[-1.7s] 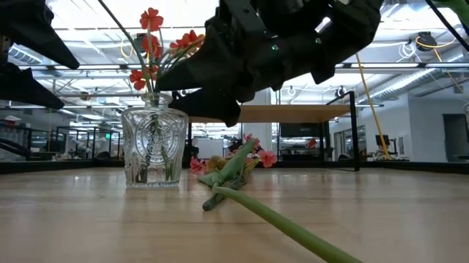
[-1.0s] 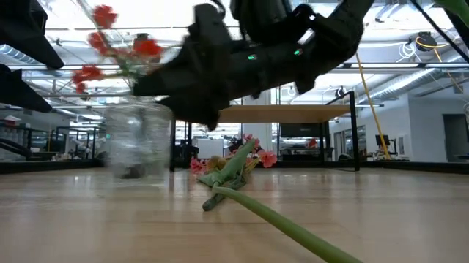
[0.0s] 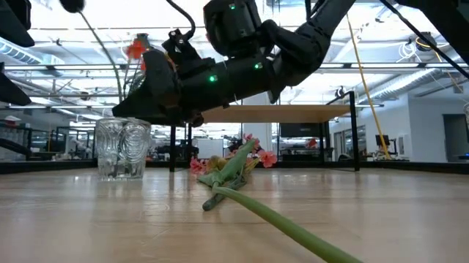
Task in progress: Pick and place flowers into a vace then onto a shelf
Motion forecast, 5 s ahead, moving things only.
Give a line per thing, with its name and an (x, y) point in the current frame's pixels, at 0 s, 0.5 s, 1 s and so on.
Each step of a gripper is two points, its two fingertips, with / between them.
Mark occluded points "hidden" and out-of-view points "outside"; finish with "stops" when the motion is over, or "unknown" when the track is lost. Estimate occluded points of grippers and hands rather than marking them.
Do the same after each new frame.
tulip with long green stem and leaves: (240, 188) (240, 188) (240, 188) (240, 188) (240, 188) (240, 188) (240, 188) (240, 188) (242, 189) (245, 190) (267, 183)
pink flower bunch: (232, 168) (232, 168) (232, 168) (232, 168) (232, 168) (232, 168) (232, 168) (232, 168) (234, 168) (236, 169) (242, 169)
robot's left gripper: (27, 103)/(30, 46) (27, 104)/(28, 48) (26, 104)/(27, 47) (30, 102)/(29, 46) (55, 98)/(67, 43) (57, 99)/(52, 45) (56, 99)/(34, 49) (58, 98)/(33, 50) (62, 96)/(35, 52) (62, 97)/(34, 52) (60, 101)/(33, 60)
robot's right gripper: (121, 138)/(136, 142) (117, 125)/(134, 131) (110, 120)/(138, 129) (143, 97)/(170, 108) (161, 61)/(187, 92) (176, 81)/(204, 112) (188, 108)/(221, 137) (187, 142)/(225, 170) (192, 173)/(230, 196) (208, 187)/(229, 197) (212, 188)/(214, 189)

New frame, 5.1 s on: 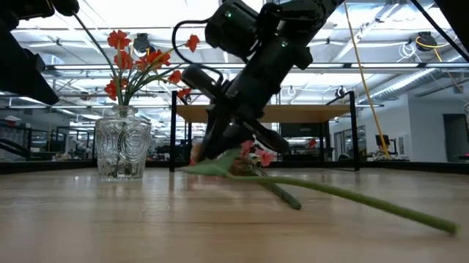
tulip with long green stem and leaves: (277, 180) (223, 140) (230, 60) hidden hidden (378, 1) (397, 1) (373, 6) (364, 22) (372, 18) (413, 9)
robot's left gripper: (56, 103)/(26, 62) (53, 105)/(21, 63) (63, 101)/(38, 64) (78, 107)/(76, 72) (96, 111)/(110, 77) (103, 113)/(121, 80) (106, 114)/(125, 81) (113, 114)/(135, 80) (121, 110)/(145, 75) (123, 109)/(147, 72) (126, 109)/(151, 74)
robot's right gripper: (200, 177)/(201, 178) (191, 126)/(191, 126) (219, 43)/(219, 43) outside outside outside outside outside outside outside outside

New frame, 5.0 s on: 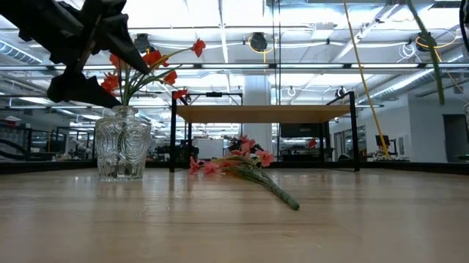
tulip with long green stem and leaves: (413, 9) hidden hidden hidden hidden hidden hidden (455, 8) (442, 12) hidden hidden
robot's left gripper: (125, 109)/(150, 74) (135, 110)/(161, 78) (138, 112)/(165, 81) stops

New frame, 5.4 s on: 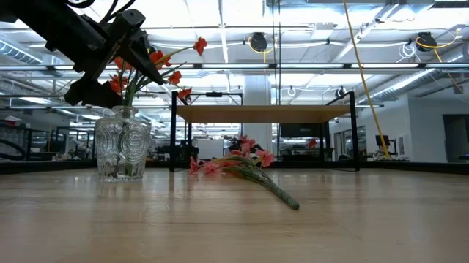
clear patterned glass vase: (123, 145) (123, 145) (123, 145) (123, 145) (123, 145) (122, 145) (115, 144) (108, 143) stops
red flower bunch: (143, 85) (143, 85) (143, 85) (143, 85) (143, 85) (141, 85) (134, 80) (127, 76) (113, 71) (104, 69) (104, 69)
robot's left gripper: (138, 113)/(164, 84) (138, 113)/(164, 84) (138, 113)/(164, 84) (138, 113)/(164, 84) (138, 113)/(164, 84) (138, 113)/(164, 84) (135, 116)/(154, 82) (92, 109)/(63, 51) outside (72, 45)/outside outside
robot's right gripper: outside outside outside outside/(435, 10) outside/(413, 3) outside outside outside outside outside outside

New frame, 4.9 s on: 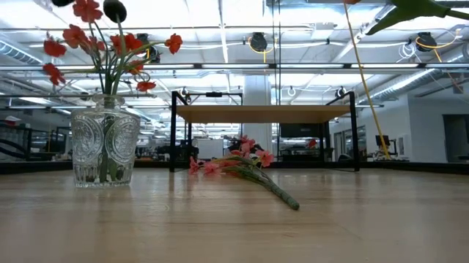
pink flower bunch: (243, 169) (243, 169) (243, 169) (243, 169) (243, 169) (243, 169) (255, 168) (255, 157) (223, 102) (212, 43) (228, 22)
robot's right gripper: outside outside (195, 36)/(211, 52) (215, 119)/(235, 128) (229, 158)/(267, 169) (239, 191)/(275, 199) (271, 217)/(287, 218) (256, 185)/(257, 185) (241, 122)/(241, 123) (212, 48)/(212, 48) (223, 10)/(223, 10)

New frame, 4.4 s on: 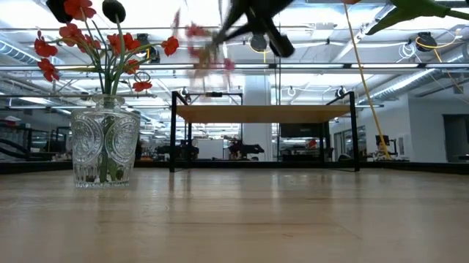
red flower bunch: (103, 69) (103, 69) (103, 69) (103, 69) (103, 69) (104, 69) (107, 70) (113, 72) stops
pink flower bunch: (209, 47) (225, 26) (242, 6) hidden hidden hidden hidden hidden hidden hidden hidden
robot's left gripper: outside outside outside (112, 1)/outside (114, 10)/outside stops
robot's right gripper: (215, 62)/(215, 62) (222, 22)/(222, 22) outside outside outside outside outside outside outside outside outside

